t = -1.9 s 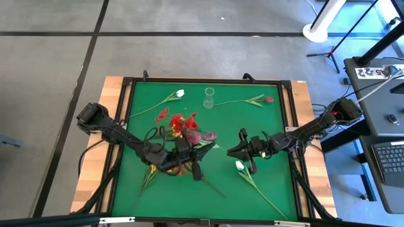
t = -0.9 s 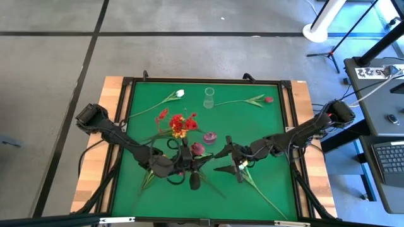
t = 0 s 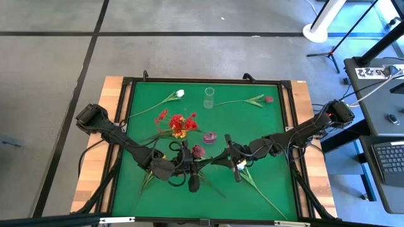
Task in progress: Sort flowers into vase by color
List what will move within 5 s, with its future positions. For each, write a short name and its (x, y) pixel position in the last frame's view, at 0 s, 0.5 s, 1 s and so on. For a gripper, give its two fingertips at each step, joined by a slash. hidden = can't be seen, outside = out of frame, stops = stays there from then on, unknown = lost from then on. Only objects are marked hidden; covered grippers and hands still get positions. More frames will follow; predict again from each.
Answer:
dark pink tulip: (200, 153) (200, 153) (207, 141) (212, 128) (212, 119) (217, 118) (212, 125) (207, 132) (202, 141) (196, 142) (195, 142)
robot's left gripper: (212, 159)/(212, 159) (209, 155)/(211, 160) (191, 163)/(195, 172) (183, 177)/(185, 185) (185, 174)/(187, 182) (186, 166)/(189, 172) (189, 160)/(192, 167) (189, 160)/(192, 166) (189, 160)/(192, 166) (189, 173)/(191, 180) (173, 175)/(177, 180)
robot's right gripper: (211, 164)/(211, 163) (211, 161)/(211, 161) (215, 150)/(215, 150) (217, 133)/(217, 133) (214, 128)/(214, 128) (218, 125)/(218, 125) (214, 128)/(214, 128) (214, 132)/(214, 126) (227, 130)/(228, 118) (238, 131)/(240, 121) (241, 133)/(244, 123)

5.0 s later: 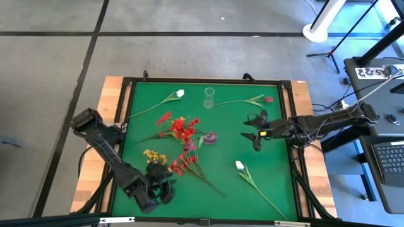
red flower bunch: (193, 169) (193, 169) (193, 169) (193, 169) (193, 169) (195, 171) (198, 174) (205, 177) (216, 166) (204, 199) (218, 156)
robot's left gripper: (173, 175)/(177, 180) (180, 166)/(185, 170) (185, 172)/(188, 177) (176, 160)/(179, 166) (172, 158)/(175, 164) (173, 157)/(176, 163) (173, 157)/(176, 163) (171, 157)/(175, 163) (172, 161)/(175, 167) (176, 168)/(178, 176) (177, 168)/(178, 176)
robot's right gripper: (241, 133)/(244, 123) (241, 141)/(244, 131) (234, 160)/(235, 149) (212, 175)/(215, 164) (204, 179)/(208, 169) (205, 181)/(209, 172) (212, 178)/(212, 177) (223, 180)/(223, 179) (234, 170)/(234, 170) (223, 189)/(223, 189) (223, 163)/(223, 163)

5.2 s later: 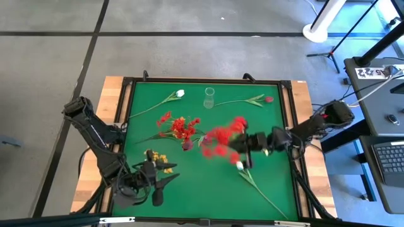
red flower bunch: (223, 139) (211, 131) (204, 124) (210, 125) (211, 126) (207, 124) (203, 123) (202, 126) (204, 125) (206, 124) (209, 126)
robot's left gripper: (177, 166)/(179, 174) (180, 157)/(183, 165) (184, 146)/(188, 153) (187, 138)/(191, 146) (201, 132)/(204, 140) (203, 123)/(207, 137) (205, 121)/(207, 128) (205, 128)/(205, 128) (205, 130)/(205, 130) (207, 128)/(207, 128) (210, 131)/(210, 131)
robot's right gripper: (226, 144)/(226, 143) (215, 127)/(215, 127) (209, 130)/(209, 130) (216, 130)/(216, 130) (211, 133)/(211, 133) (208, 134)/(208, 133) (207, 134)/(206, 134) (207, 141)/(204, 135) (210, 139)/(208, 130) (208, 137)/(206, 128) (205, 139)/(204, 131)

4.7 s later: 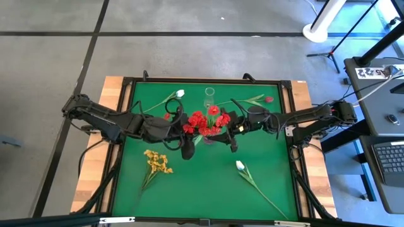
red flower bunch: (206, 124) (211, 127) (210, 124) (217, 120) (226, 117) (231, 115) (232, 114) (234, 115) (227, 119) (221, 120) (213, 124)
robot's left gripper: (208, 128)/(208, 128) (210, 131)/(210, 131) (208, 127)/(209, 133) (188, 128)/(192, 137) (175, 135)/(179, 144) (172, 150)/(174, 154) (173, 158)/(174, 158) (177, 165)/(177, 165) (181, 159)/(181, 159) stops
robot's right gripper: (207, 137)/(205, 128) (205, 138)/(204, 134) (204, 134)/(204, 134) (211, 124)/(211, 124) (218, 127)/(218, 127) (219, 128)/(219, 127) (222, 124)/(222, 124) (221, 126)/(221, 125) (216, 126)/(216, 126) (213, 126)/(213, 126) (211, 130)/(211, 127)

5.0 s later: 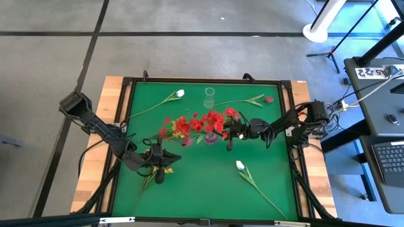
red flower bunch: (213, 124) (207, 127) (203, 129) stops
robot's left gripper: (181, 158)/(181, 158) (181, 158)/(181, 158) (181, 158)/(181, 158) (171, 150)/(171, 150) (162, 115)/(162, 115) (146, 109)/(146, 109) (156, 127)/(157, 129) (156, 131)/(160, 138) (153, 127)/(157, 135) (146, 113)/(151, 122) (143, 124)/(149, 131)
robot's right gripper: (211, 130)/(211, 127) (211, 133)/(212, 126) (218, 132)/(219, 122) (227, 129)/(228, 119) stops

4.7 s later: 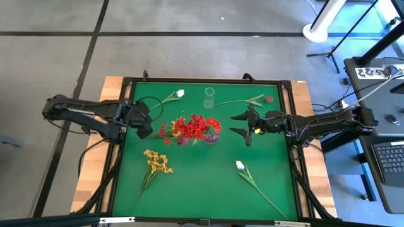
yellow flower bunch: (170, 133) (170, 133) (170, 133) (169, 125) (165, 97) (168, 68) (184, 56) (199, 56) (207, 60) (207, 60) (209, 62)
robot's left gripper: (140, 113)/(146, 121) (150, 130)/(156, 137) (152, 131)/(158, 138) (154, 132)/(156, 134) (149, 113)/(150, 113) (164, 90)/(164, 90) (181, 75)/(181, 76) (201, 77)/(201, 77) (204, 80)/(204, 81) (205, 82)/(205, 83) (208, 84)/(208, 85)
robot's right gripper: (229, 128)/(231, 118) (229, 128)/(231, 119) (229, 128)/(231, 118) (229, 128)/(231, 118) (229, 128)/(231, 118) (228, 118)/(230, 108) (223, 92)/(223, 82) (208, 87)/(208, 77) (203, 87)/(202, 79) (203, 86)/(203, 84) (203, 87)/(203, 84)

